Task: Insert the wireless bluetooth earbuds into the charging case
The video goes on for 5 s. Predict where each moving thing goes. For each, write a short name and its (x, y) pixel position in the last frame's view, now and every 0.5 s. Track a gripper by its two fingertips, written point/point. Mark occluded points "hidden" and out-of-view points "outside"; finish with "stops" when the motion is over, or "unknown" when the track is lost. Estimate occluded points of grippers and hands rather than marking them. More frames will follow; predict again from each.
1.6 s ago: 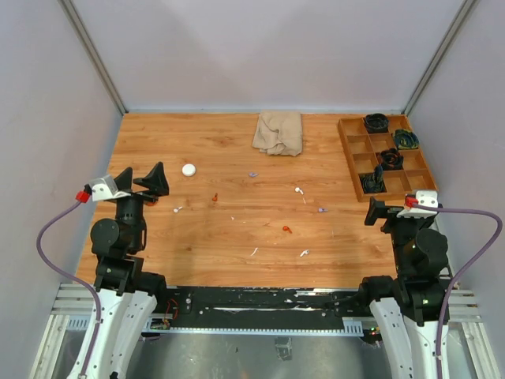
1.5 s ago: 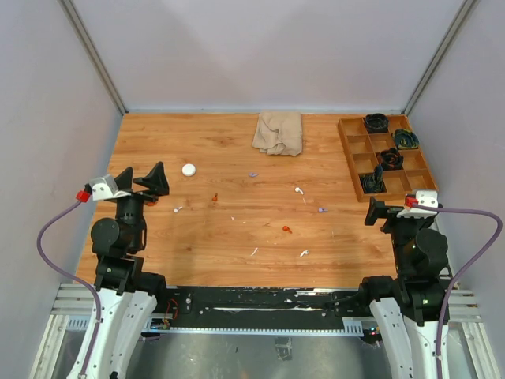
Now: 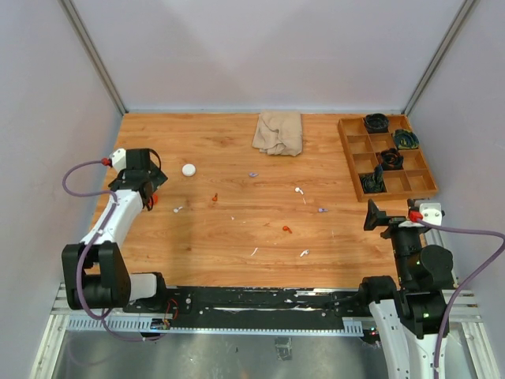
orange charging case: (152, 199) (153, 199) (153, 198) (161, 195) (181, 188) (206, 185) (229, 188) (241, 188) (248, 187) (248, 186) (252, 184)
robot's left gripper: (135, 198)/(156, 180) (140, 209)/(157, 192) (143, 204)/(156, 191) (150, 201)/(160, 191) (170, 189)/(178, 178) (203, 187)/(211, 176) (227, 188)/(232, 177) (241, 191)/(245, 180) (245, 192)/(250, 181) (245, 189)/(249, 178) (242, 193)/(251, 178)
robot's right gripper: (371, 198)/(408, 198) (371, 199)/(408, 198) (371, 199)/(408, 198) (367, 198)/(403, 196) (340, 197)/(369, 191) (310, 197)/(333, 187) (266, 198)/(286, 183) (245, 198)/(263, 184) (242, 193)/(254, 183) (245, 188)/(251, 184) (247, 189)/(251, 186)

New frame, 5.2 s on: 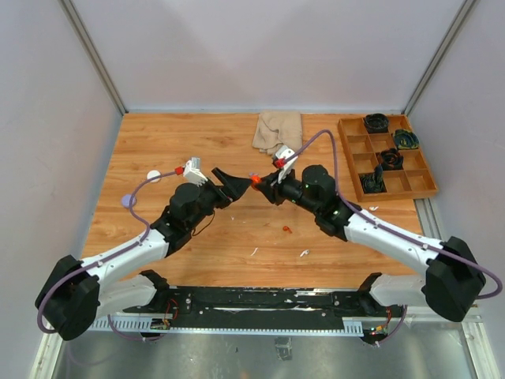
orange charging case: (256, 182) (264, 185) (266, 194) (267, 203) (268, 211) (268, 211) (268, 210) (263, 208) (258, 206) stops
robot's left gripper: (237, 187)/(250, 179) (244, 189)/(260, 202) (264, 200)/(268, 221) (268, 208)/(268, 222) (269, 211)/(269, 219) (269, 211)/(270, 219) (269, 212)/(270, 219) (265, 209)/(266, 216) (258, 205)/(260, 211) (260, 206)/(261, 213) (259, 209)/(260, 216)
robot's right gripper: (256, 184)/(260, 179) (265, 187)/(268, 181) (269, 205)/(270, 199) (269, 212)/(269, 206) (269, 212)/(269, 206) (268, 213)/(269, 207) (268, 213)/(268, 207) (269, 214)/(270, 191) (265, 216)/(269, 183) (260, 207)/(267, 175) (263, 200)/(273, 167)

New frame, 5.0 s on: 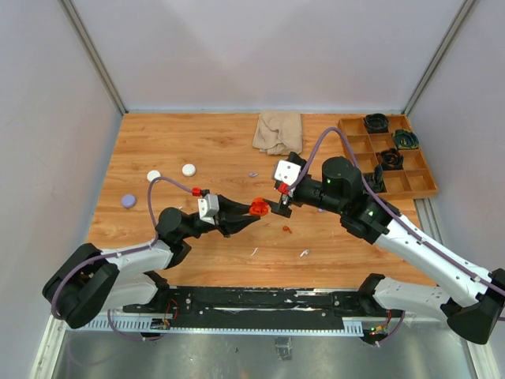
orange charging case: (259, 207) (253, 204) (244, 206) (240, 205) (238, 205) (238, 205) (238, 203) (242, 199) (247, 195) stops
robot's left gripper: (259, 210)/(260, 216) (253, 206)/(255, 212) (243, 209)/(246, 215) (238, 207)/(241, 213) (237, 207)/(240, 213) (237, 208)/(240, 213) (237, 207)/(241, 213) (241, 201)/(245, 207) (247, 196)/(250, 202) (251, 197)/(254, 203) (251, 198)/(254, 204)
robot's right gripper: (263, 199)/(274, 166) (265, 199)/(278, 168) (275, 219)/(291, 199) (281, 228)/(294, 218) (283, 230)/(291, 224) (283, 230)/(289, 226) (285, 226)/(288, 224) (283, 196)/(287, 194) (275, 176)/(279, 173) (252, 186)/(256, 183) (246, 192)/(250, 189)

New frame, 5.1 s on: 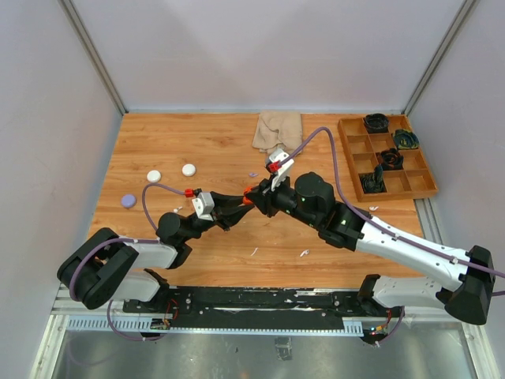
orange charging case: (250, 196) (250, 196) (250, 194) (241, 188) (232, 181) (230, 183) (238, 188) (244, 193) (250, 194) stops
orange earbud: hidden hidden hidden hidden (230, 181) (232, 185) (239, 190) (246, 195) (252, 197) stops
robot's left gripper: (251, 198)/(254, 204) (251, 198)/(254, 204) (251, 197)/(254, 203) (250, 196)/(253, 202) (236, 183)/(240, 187) (226, 186)/(229, 189) (239, 191)/(241, 196) (245, 197)/(246, 203) (252, 199)/(253, 206) stops
robot's right gripper: (246, 193)/(250, 190) (246, 193)/(249, 190) (245, 195)/(249, 193) (244, 195)/(254, 188) (254, 190)/(270, 176) (253, 200)/(268, 181) (259, 206)/(267, 182) (258, 206)/(260, 188) (256, 203)/(257, 190) (254, 205)/(254, 193) (254, 203)/(254, 195)

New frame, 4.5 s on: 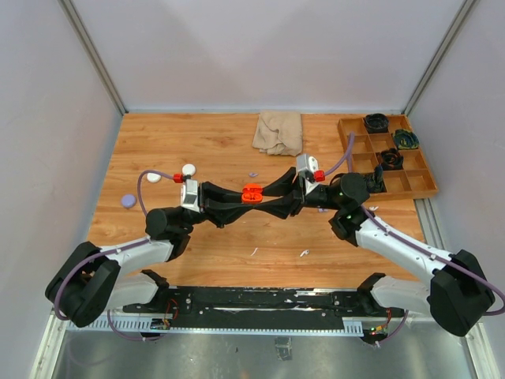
orange charging case: (252, 193) (252, 195) (252, 197) (254, 197) (254, 196) (255, 195) (255, 194) (260, 195) (267, 197) (273, 199) (275, 197)
orange earbud: (253, 196) (254, 198) (254, 200) (255, 200) (256, 199) (256, 197) (256, 196) (261, 197) (268, 199) (274, 200) (276, 198)
robot's left gripper: (254, 197)/(255, 204) (254, 196)/(254, 203) (254, 201)/(255, 208) (251, 200)/(252, 208) (251, 201)/(251, 206) (251, 199)/(251, 204) (252, 199)/(253, 205) (250, 197)/(251, 207) (232, 179)/(243, 188) (218, 181)/(236, 181) (215, 187)/(232, 186)
robot's right gripper: (254, 205)/(254, 194) (254, 203)/(254, 195) (256, 206)/(255, 199) (257, 206)/(257, 199) (257, 206)/(257, 200) (257, 207)/(257, 198) (255, 204)/(255, 196) (259, 203)/(259, 197) (268, 203)/(270, 197) (273, 206)/(275, 201) (275, 204)/(278, 199)

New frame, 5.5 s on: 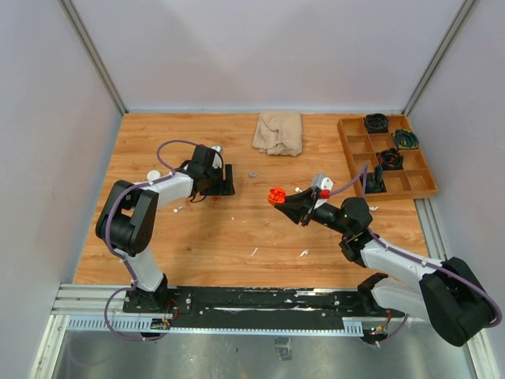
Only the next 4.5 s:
robot's left gripper: (217, 193)/(234, 192) (217, 200)/(235, 201) (212, 196)/(230, 196) (204, 199)/(222, 198) (208, 198)/(218, 196) (208, 201)/(217, 200) (212, 201)/(217, 201) (214, 202)/(220, 202) (216, 202)/(220, 202) (219, 199)/(223, 200)

